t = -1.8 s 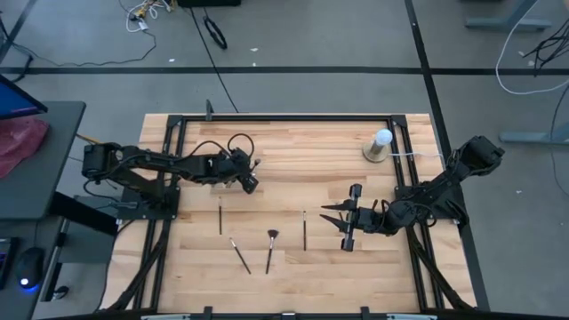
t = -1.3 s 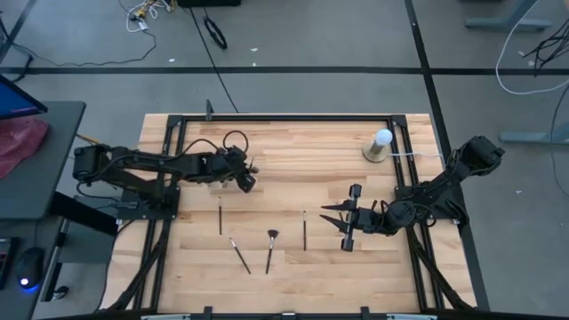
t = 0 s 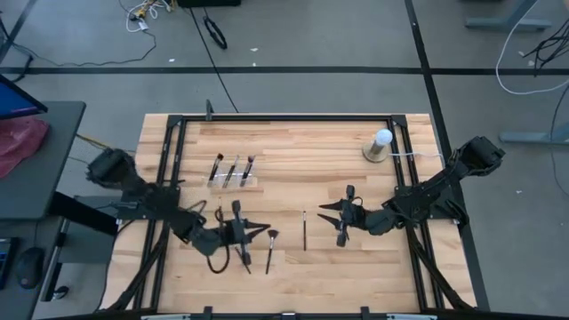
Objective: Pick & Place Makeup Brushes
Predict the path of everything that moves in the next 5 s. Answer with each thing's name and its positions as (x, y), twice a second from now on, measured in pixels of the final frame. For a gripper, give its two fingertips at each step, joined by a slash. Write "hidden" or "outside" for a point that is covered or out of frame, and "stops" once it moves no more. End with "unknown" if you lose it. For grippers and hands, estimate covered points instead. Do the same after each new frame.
small makeup brush: (343, 221) (343, 221) (343, 221) (343, 221) (348, 221) (349, 219) (346, 217) (337, 219) (326, 229) stops
robot's left gripper: (270, 225)/(270, 225) (283, 217)/(284, 217) (285, 215)/(286, 216) (286, 213)/(286, 214) (286, 213)/(286, 214) (286, 213)/(286, 214) (286, 211)/(286, 212) (290, 219)/(290, 220) (304, 226)/(302, 235) (315, 229)/(313, 240) (314, 235)/(313, 240)
robot's right gripper: (317, 214)/(319, 207) (335, 224)/(339, 214) (344, 223)/(348, 216) (340, 216)/(346, 206) (339, 216)/(344, 210) (341, 211)/(343, 209) (340, 211)/(340, 211) (320, 211)/(320, 211) (316, 233)/(316, 232) stops

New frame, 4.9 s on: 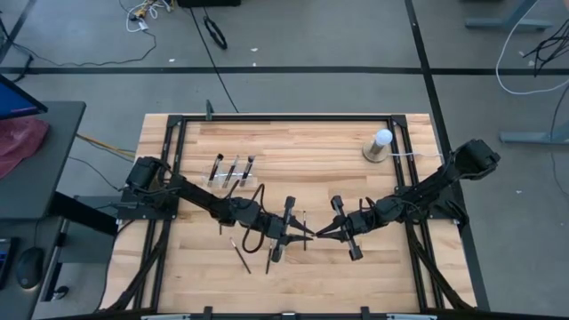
small makeup brush: (327, 232) (327, 232) (327, 232) (321, 237) (296, 225) hidden hidden hidden hidden hidden hidden
robot's left gripper: (314, 235)/(313, 239) (316, 234)/(314, 241) (315, 238)/(315, 238) (314, 242)/(313, 243) (305, 229)/(305, 229) (256, 189)/(257, 190) (213, 160)/(213, 161) (211, 160)/(212, 161) (212, 165)/(213, 165) (210, 157)/(216, 162) (238, 164)/(243, 170)
robot's right gripper: (317, 236)/(317, 235) (317, 236)/(317, 235) (317, 236)/(317, 235) (317, 239)/(314, 231) (322, 226)/(321, 214) (315, 225)/(315, 214) (311, 224)/(311, 214) stops

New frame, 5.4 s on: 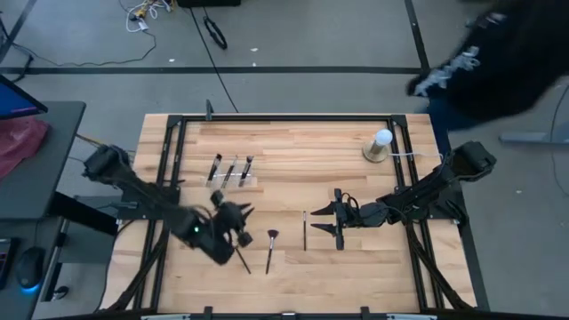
thin black makeup brush: (220, 215) (220, 215) (220, 215) (220, 215) (219, 216) (228, 222) (254, 228) (288, 226) (288, 226) (289, 228) (293, 225)
robot's left gripper: (252, 204)/(254, 208) (223, 209)/(227, 211) (213, 206)/(226, 211) (220, 205)/(230, 209) (222, 212)/(226, 214) (233, 223)/(233, 223) (271, 222)/(272, 222) (296, 226)/(296, 227) (296, 225)/(296, 227) (296, 226)/(296, 227) (292, 213)/(294, 223)
robot's right gripper: (311, 224)/(311, 214) (311, 224)/(311, 214) (311, 224)/(311, 214) (311, 224)/(311, 214) (311, 224)/(311, 214) (311, 224)/(311, 213) (311, 229)/(310, 218) (304, 226)/(303, 215) (299, 233)/(297, 222) (297, 231)/(297, 231) (300, 222)/(300, 221)

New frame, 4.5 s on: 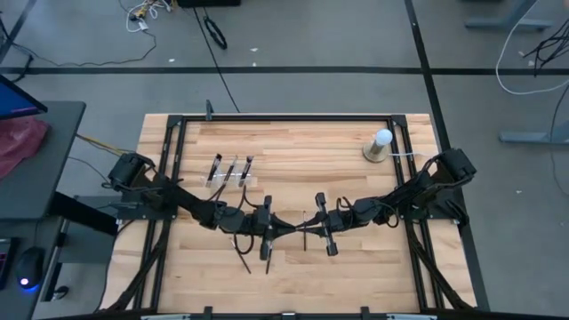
thin black makeup brush: (289, 228) (293, 225) (297, 221) (301, 218) (281, 198) (259, 170) (251, 167) (247, 170) stops
robot's left gripper: (296, 226)/(296, 227) (292, 213)/(294, 223) (297, 212)/(298, 219) (303, 218)/(303, 218) (286, 199)/(286, 199) (263, 162)/(263, 162) (255, 159)/(255, 159) (257, 161)/(257, 161) (256, 161)/(256, 162) (251, 154)/(255, 159) (275, 174)/(277, 180)
robot's right gripper: (297, 231)/(297, 231) (300, 222)/(300, 221) (300, 220)/(300, 219) (300, 221)/(300, 219) (308, 221)/(308, 215) stops

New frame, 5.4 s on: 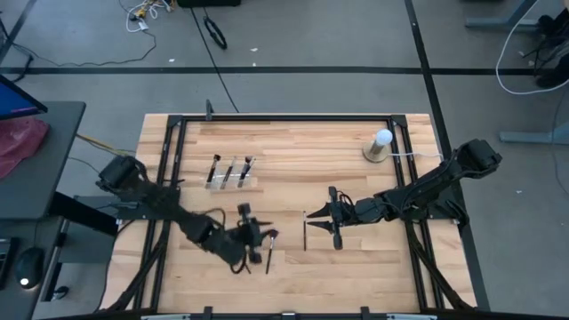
fan makeup brush: (270, 250) (270, 250) (270, 248) (270, 245) (277, 226) (292, 210) (299, 207) (300, 209) (302, 213) stops
robot's left gripper: (274, 222)/(275, 228) (271, 238)/(276, 251) (268, 237)/(271, 246) (271, 240)/(271, 241) (273, 220)/(274, 221) (300, 207)/(301, 209) (300, 205)/(300, 207) (300, 205)/(300, 207) (300, 203)/(302, 210) (302, 208)/(304, 216) (303, 211)/(304, 216)
robot's right gripper: (307, 223)/(307, 217) (304, 225)/(304, 220) (304, 225)/(303, 220) (304, 225)/(303, 220) (306, 226)/(306, 221) (300, 217)/(302, 208) (299, 210)/(302, 201) (302, 207)/(304, 200) (302, 208)/(303, 207) (304, 216)/(304, 216) (304, 216)/(304, 216)

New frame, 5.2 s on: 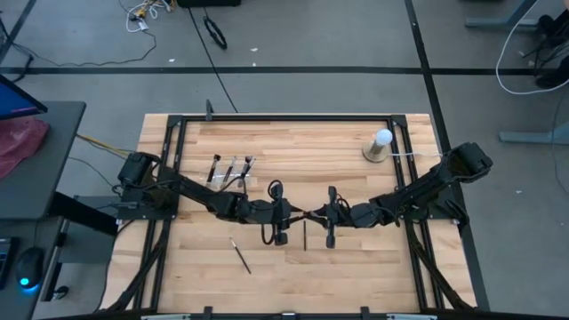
fan makeup brush: (304, 213) (296, 208) (287, 204) (249, 180) (230, 165) (228, 166) (229, 170) stops
robot's left gripper: (303, 210)/(304, 217) (303, 212)/(304, 214) (294, 208)/(294, 209) (255, 179)/(255, 180) (229, 157)/(230, 157) (227, 165)/(229, 167) (230, 167)/(235, 173) (239, 165)/(245, 173) stops

